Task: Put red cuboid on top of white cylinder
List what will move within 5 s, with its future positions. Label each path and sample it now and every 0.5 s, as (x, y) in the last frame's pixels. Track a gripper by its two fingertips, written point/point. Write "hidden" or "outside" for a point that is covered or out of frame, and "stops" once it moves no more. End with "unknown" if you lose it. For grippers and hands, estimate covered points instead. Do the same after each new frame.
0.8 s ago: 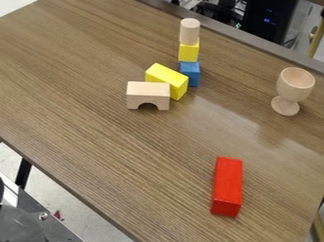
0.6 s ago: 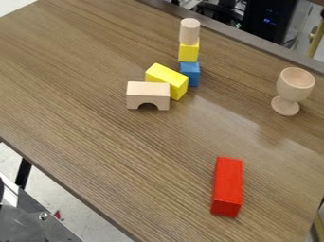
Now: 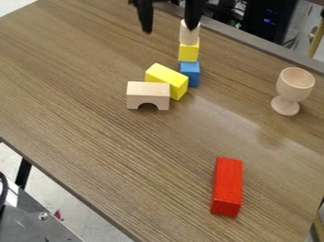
red cuboid: (227, 187) (227, 187) (227, 187) (227, 187) (227, 187) (226, 173) (226, 106) (225, 40) (222, 1) (214, 3) (207, 5)
black robot gripper: (147, 33)/(191, 30) (164, 85)/(214, 86) (196, 139)/(247, 148) (208, 168)/(258, 181) (203, 188)/(252, 200) (207, 182)/(243, 190) (207, 112)/(243, 117) (208, 42)/(243, 45) (205, 3)/(240, 3) (199, 9)/(232, 8) (192, 15)/(224, 13)

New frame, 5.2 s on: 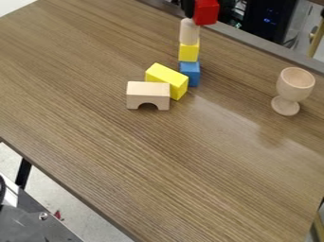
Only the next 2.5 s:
red cuboid: (204, 6) (202, 9) (200, 12) (199, 15) stops
black robot gripper: (189, 18)/(221, 15) (188, 21)/(219, 18) (186, 24)/(216, 21) (184, 27)/(215, 23) (181, 27)/(216, 23) (179, 27)/(216, 23)

